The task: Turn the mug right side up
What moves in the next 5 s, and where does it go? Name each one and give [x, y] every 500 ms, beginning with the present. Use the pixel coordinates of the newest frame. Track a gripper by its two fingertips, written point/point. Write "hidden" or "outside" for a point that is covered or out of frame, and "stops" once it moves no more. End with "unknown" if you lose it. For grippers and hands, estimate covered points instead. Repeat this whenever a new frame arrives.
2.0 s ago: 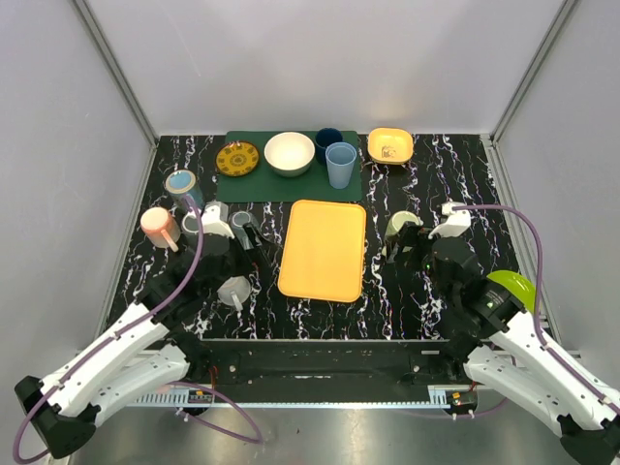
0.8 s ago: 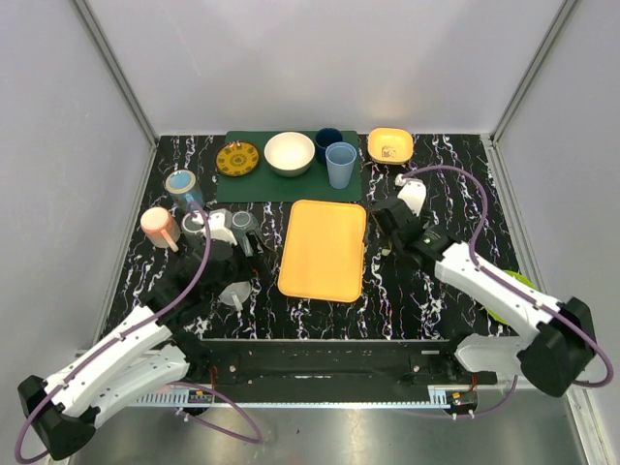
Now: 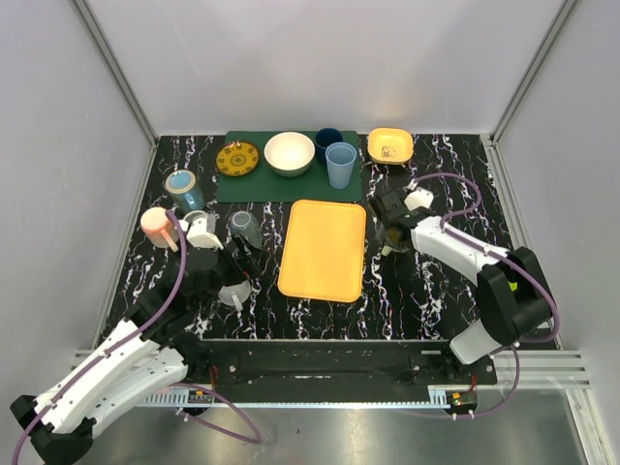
light green mug: [400, 232] [399, 232] [400, 232] [399, 231] [401, 232] [381, 223] [352, 209] [343, 211] [341, 208] [336, 206] [310, 180]
robot's left gripper: [240, 260]/[269, 252] [241, 260]/[270, 253] [245, 263]/[274, 256] [245, 264]/[275, 258] [245, 265]/[275, 258] [265, 254]/[290, 251] [316, 243]/[320, 249] [340, 239]/[343, 244] [349, 236]/[349, 236] [346, 237]/[346, 238] [314, 212]/[317, 212]
robot's right gripper: [389, 237]/[409, 246] [393, 235]/[409, 240] [397, 240]/[415, 244] [399, 242]/[406, 243] [400, 242]/[403, 242] [397, 229]/[401, 230] [357, 231]/[358, 231] [348, 234]/[349, 234] [346, 231]/[348, 231] [343, 237]/[352, 235] [368, 233]/[394, 234]

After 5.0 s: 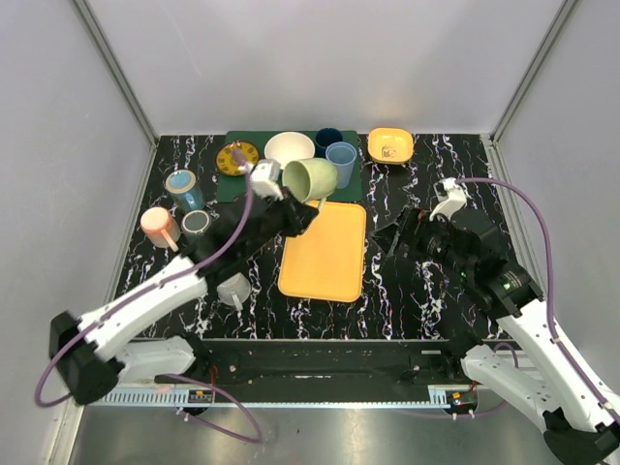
light green mug: [310, 180] [301, 215] [304, 213] [309, 212] stops
blue-grey faceted mug: hidden [246, 230] [246, 230] [246, 230] [246, 230] [246, 230] [246, 230] [246, 230] [249, 222] [269, 207] [310, 207]
robot's left gripper: [314, 210]/[317, 210] [294, 238]/[297, 238] [297, 231]/[300, 232] [298, 229]/[311, 231] [267, 199]/[302, 199] [230, 241]/[257, 233] [237, 246]/[255, 239] [246, 243]/[251, 241] [248, 243]/[251, 242] [260, 217]/[263, 217] [306, 223]/[307, 222]
robot's right gripper: [372, 234]/[399, 236] [386, 240]/[417, 244] [385, 247]/[415, 251] [383, 250]/[414, 253] [383, 251]/[414, 254] [379, 254]/[409, 257] [376, 253]/[405, 255] [374, 252]/[404, 255] [374, 253]/[403, 255] [351, 258]/[368, 257] [331, 244]/[336, 245]

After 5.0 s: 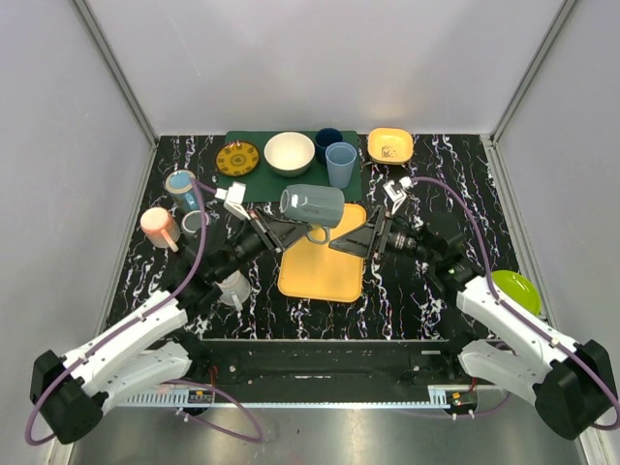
blue-grey faceted mug: [313, 207] [325, 202] [321, 199] [331, 190] [357, 193] [365, 207] [350, 206] [341, 206] stops
robot's left gripper: [308, 224]/[309, 224] [322, 223]/[323, 223] [321, 218]/[322, 218] [306, 226]/[315, 227] [251, 240]/[270, 234] [235, 257]/[260, 249] [226, 262]/[252, 254] [223, 263]/[250, 255] [217, 263]/[246, 254] [224, 291]/[250, 281] [233, 298]/[250, 291]
robot's right gripper: [331, 243]/[335, 244] [325, 231]/[326, 232] [327, 221]/[327, 221] [329, 230]/[329, 230] [369, 206]/[372, 206] [372, 228]/[375, 228] [356, 222]/[360, 222] [346, 219]/[351, 218] [340, 208]/[366, 204] [360, 217]/[386, 215] [358, 225]/[384, 222]

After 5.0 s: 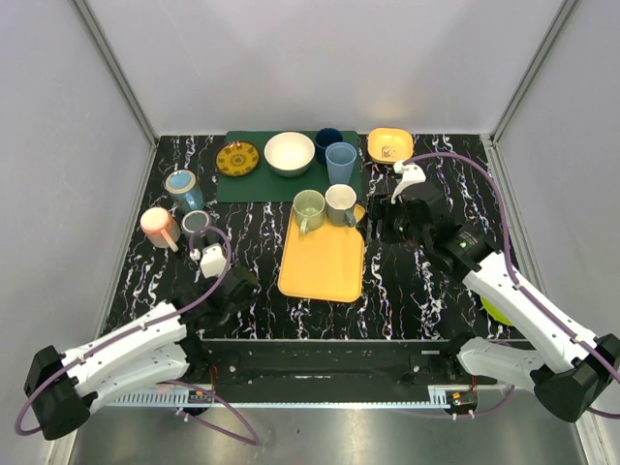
white footed mug: hidden hidden [249, 268] [272, 232] [298, 214] [310, 209] [310, 205] [311, 209] [332, 220] [361, 231] [354, 242]
robot's left gripper: [233, 298]/[250, 291] [236, 294]/[241, 291] [243, 290]/[244, 290] [276, 246]/[276, 246] [304, 235]/[304, 235] [307, 225]/[307, 225] [311, 227]/[311, 227] [310, 233]/[311, 233] [295, 240]/[297, 240] [262, 257]/[270, 253] [252, 268]/[264, 262]
robot's right gripper: [358, 225]/[384, 222] [357, 226]/[383, 223] [357, 231]/[381, 229] [335, 254]/[348, 252] [320, 247]/[322, 248] [317, 244]/[317, 246] [312, 234]/[312, 234] [315, 240]/[315, 240] [332, 243]/[334, 243] [366, 253]/[370, 252] [360, 260]/[365, 259]

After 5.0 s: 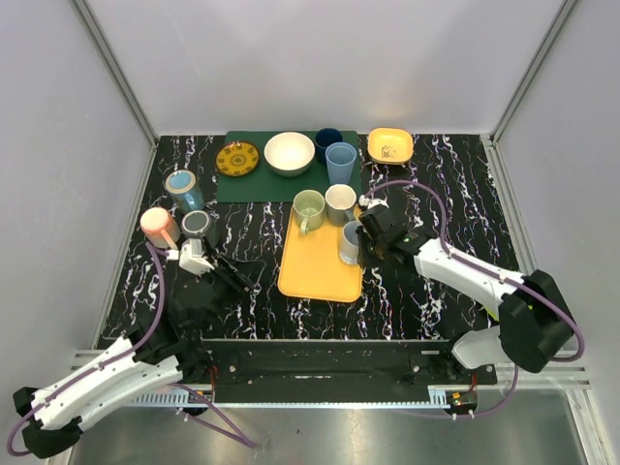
dark grey patterned mug: [200, 230] [200, 230] [200, 230] [200, 230] hidden hidden hidden hidden [248, 204] [298, 191] [314, 193]
robot's left gripper: [252, 268]/[264, 262] [242, 270]/[255, 263] [237, 270]/[252, 262] [194, 260]/[214, 247] [207, 255]/[225, 245] [201, 250]/[214, 242] [201, 244]/[209, 239] [203, 242]/[205, 240] [255, 221]/[257, 220] [298, 212]/[299, 211] [311, 221]/[311, 221]
robot's right gripper: [360, 260]/[365, 259] [354, 254]/[359, 253] [343, 254]/[365, 249] [354, 232]/[377, 229] [353, 238]/[375, 233] [354, 241]/[376, 235] [355, 242]/[377, 237] [355, 244]/[377, 239] [333, 253]/[350, 248] [316, 249]/[322, 244] [324, 227]/[328, 222]

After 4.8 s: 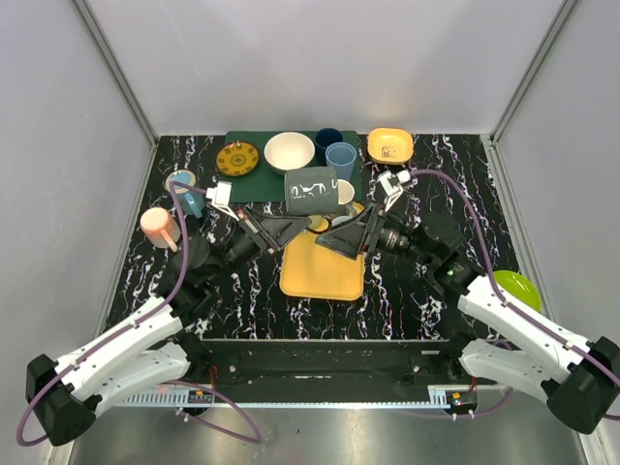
dark grey patterned mug: [312, 192] [317, 196] [319, 198] [323, 200] [313, 242] stops
robot's left gripper: [308, 218]/[309, 218] [314, 223]/[314, 223] [315, 220]/[315, 220] [275, 227]/[285, 227] [213, 261]/[236, 248] [198, 266]/[220, 252] [194, 266]/[217, 252] [191, 263]/[217, 249] [185, 240]/[208, 224] [191, 208]/[212, 197] [181, 206]/[202, 195]
robot's right gripper: [318, 238]/[322, 232] [318, 228]/[320, 226] [318, 229]/[318, 228] [329, 235]/[331, 234] [329, 270]/[333, 268] [321, 268]/[325, 266] [320, 270]/[324, 268] [310, 268]/[335, 256] [309, 236]/[337, 222] [323, 241]/[351, 227] [327, 247]/[355, 232]

